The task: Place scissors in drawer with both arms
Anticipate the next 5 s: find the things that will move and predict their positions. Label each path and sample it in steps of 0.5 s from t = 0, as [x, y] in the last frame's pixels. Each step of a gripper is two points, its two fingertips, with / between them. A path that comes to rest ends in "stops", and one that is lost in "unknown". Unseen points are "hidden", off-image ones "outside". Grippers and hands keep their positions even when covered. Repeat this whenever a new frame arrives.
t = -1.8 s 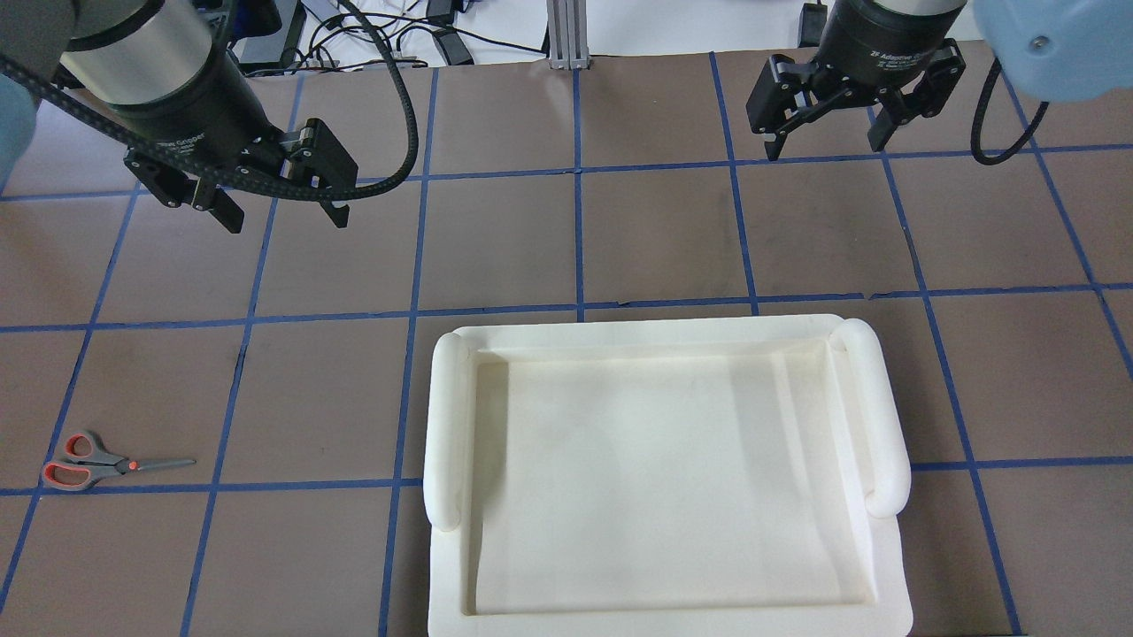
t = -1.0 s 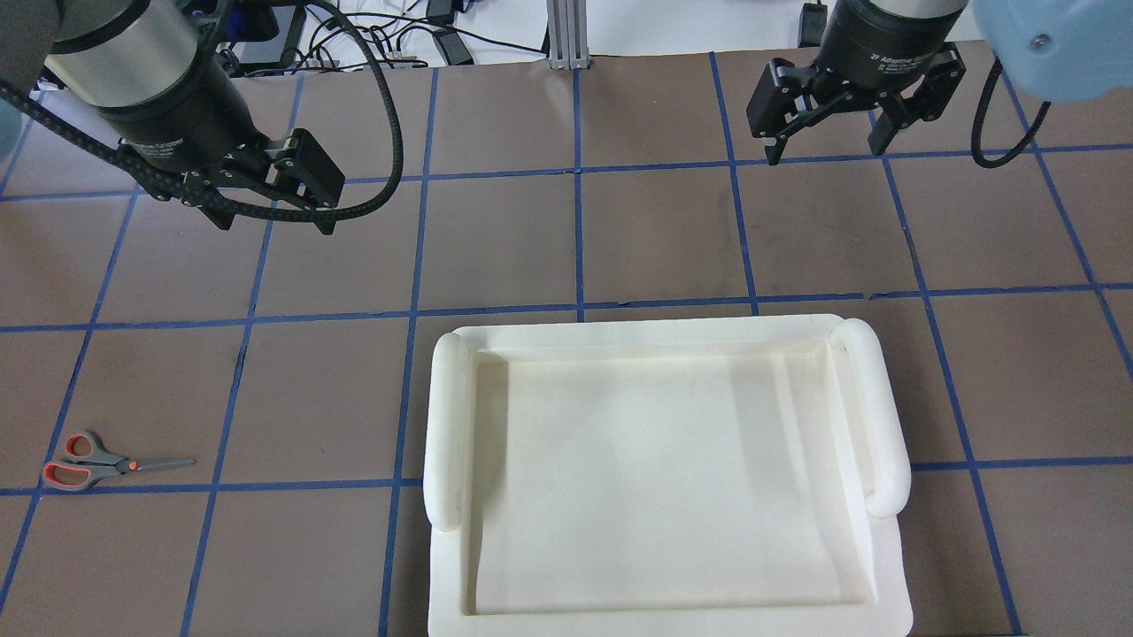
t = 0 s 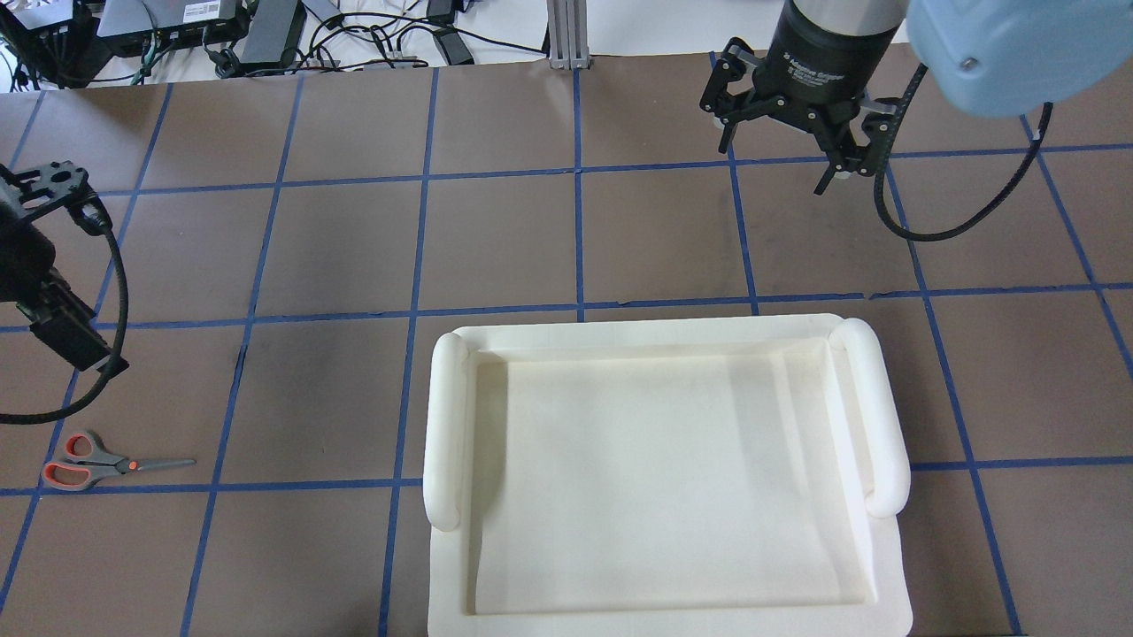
robot's left gripper: [91, 322]/[123, 369] [56, 374]/[62, 431] [72, 413]/[64, 472] [78, 422]/[51, 483] [87, 439]/[54, 501] [107, 447]/[78, 509] [110, 438]/[82, 501] [115, 425]/[89, 488] [124, 425]/[98, 487] stops
robot's right gripper: [730, 148]/[817, 185] [643, 185]/[700, 241] [617, 211]/[658, 268] [603, 240]/[640, 292] [603, 265]/[636, 313] [608, 282]/[640, 328] [609, 288]/[640, 333] [613, 297]/[641, 341] [613, 300]/[640, 343] stops

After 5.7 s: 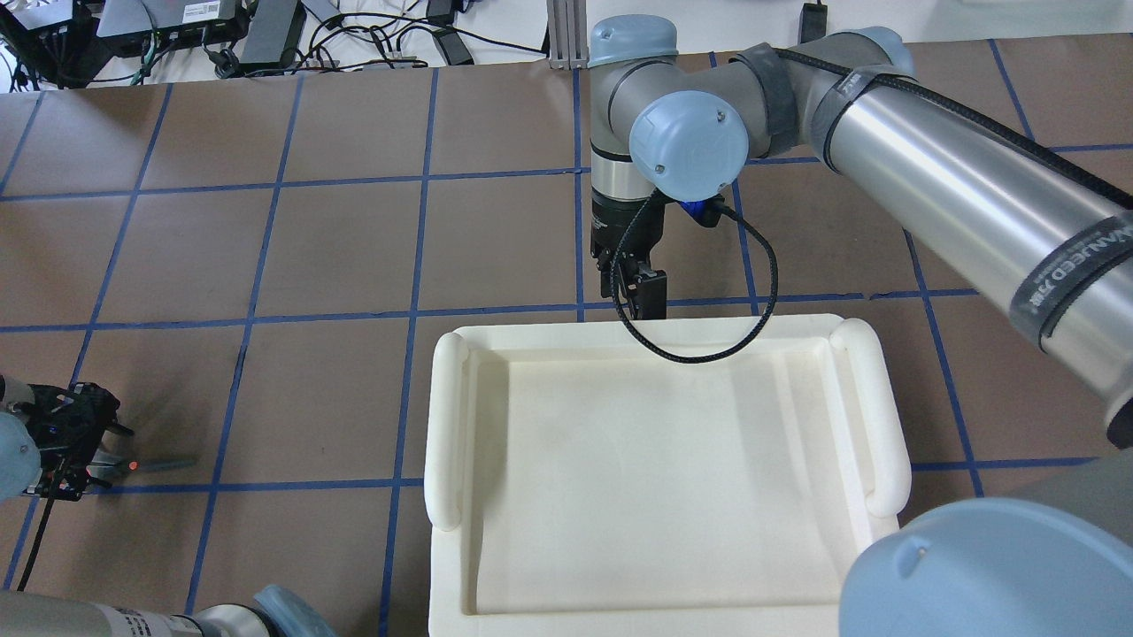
orange-handled scissors: [106, 462] [106, 462] [106, 462] [88, 447] [52, 417] [33, 323] [103, 238] [217, 208] [267, 202] [278, 216] [274, 226]
wooden drawer with white handle: hidden [628, 423] [628, 419] [628, 413] [628, 406] [628, 398] [628, 388] [630, 376] [630, 366] [630, 358] [630, 352]
robot's left gripper: [129, 436]/[110, 484] [129, 441]/[111, 484] [126, 449]/[114, 478] [117, 447]/[108, 470] [71, 414]/[61, 436] [44, 316]/[34, 339] [119, 226]/[115, 249] [232, 199]/[234, 222] [285, 193]/[288, 216] [291, 208]/[297, 230] [285, 220]/[290, 243]
robot's right gripper: [613, 298]/[640, 340] [610, 289]/[638, 332] [609, 281]/[636, 325] [609, 274]/[637, 318] [610, 266]/[639, 311] [608, 259]/[638, 304] [608, 250]/[638, 295] [611, 239]/[642, 283] [610, 232]/[642, 276] [609, 224]/[642, 268] [612, 219]/[646, 262]

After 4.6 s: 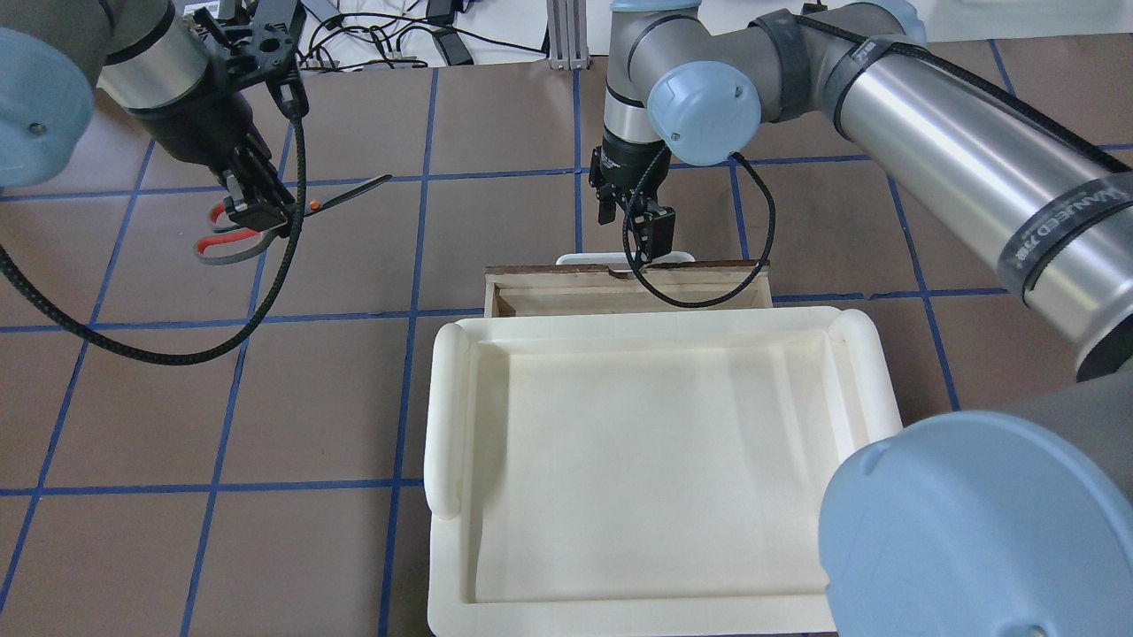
orange-handled scissors: [278, 219] [273, 227] [273, 230] [274, 232] [274, 234] [275, 234] [289, 234] [359, 238] [429, 242] [497, 249] [548, 272]
wooden drawer with white handle: [630, 357] [630, 351] [630, 342] [630, 332] [630, 323] stops
robot's left gripper: [290, 211]/[295, 233] [284, 220]/[289, 243] [284, 221]/[289, 243] [285, 222]/[290, 245] [285, 224]/[290, 247] [286, 224]/[291, 247] [287, 224]/[291, 247] [298, 227]/[302, 249] [397, 225]/[399, 248] [507, 242]/[509, 265] [578, 274]/[581, 296]
robot's right gripper: [610, 223]/[642, 267] [613, 219]/[646, 262] [611, 210]/[645, 253] [611, 200]/[644, 243] [613, 190]/[648, 233] [613, 185]/[649, 227] [615, 165]/[654, 209] [656, 120]/[728, 151] [738, 108]/[830, 101] [792, 125]/[887, 107] [805, 140]/[899, 126]

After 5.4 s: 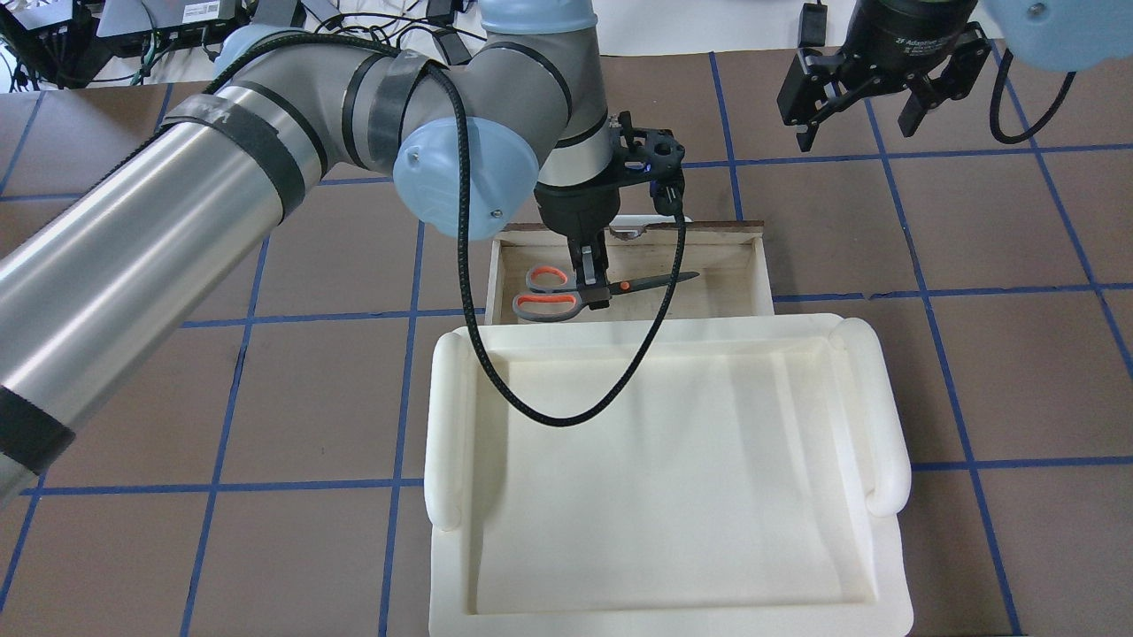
orange-handled scissors: [589, 290] [605, 298] [613, 310] [618, 321] stops
robot's left gripper: [599, 285]/[601, 307] [612, 296]/[614, 318] [619, 309]/[622, 330] [623, 312]/[626, 337] [624, 281]/[633, 336] [579, 201]/[595, 270] [384, 101]/[429, 164] [214, 129]/[300, 148] [171, 219]/[272, 205] [202, 223]/[302, 201] [224, 217]/[324, 200]
robot's right gripper: [806, 142]/[901, 129] [806, 143]/[901, 130] [803, 142]/[898, 132] [797, 144]/[892, 136] [790, 144]/[885, 137] [784, 148]/[878, 142] [777, 153]/[871, 152] [783, 152]/[879, 151] [786, 149]/[883, 148] [785, 150]/[883, 148] [787, 161]/[885, 160]

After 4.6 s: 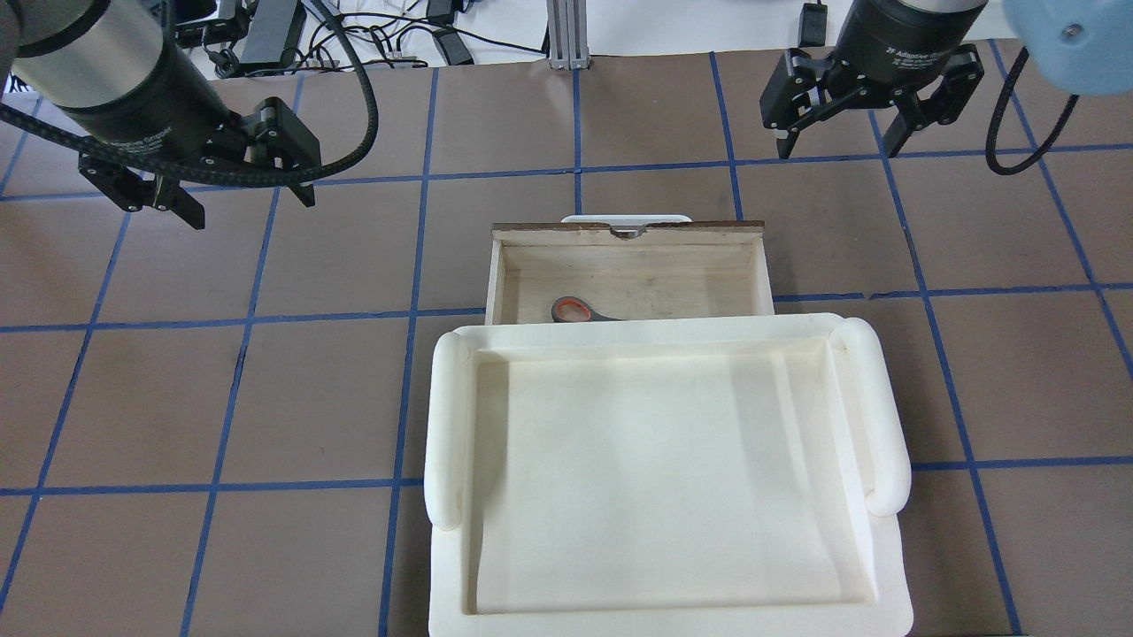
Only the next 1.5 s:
robot's left gripper: [210, 221]/[309, 200] [225, 217]/[324, 200] [228, 219]/[327, 202] [234, 226]/[332, 213]

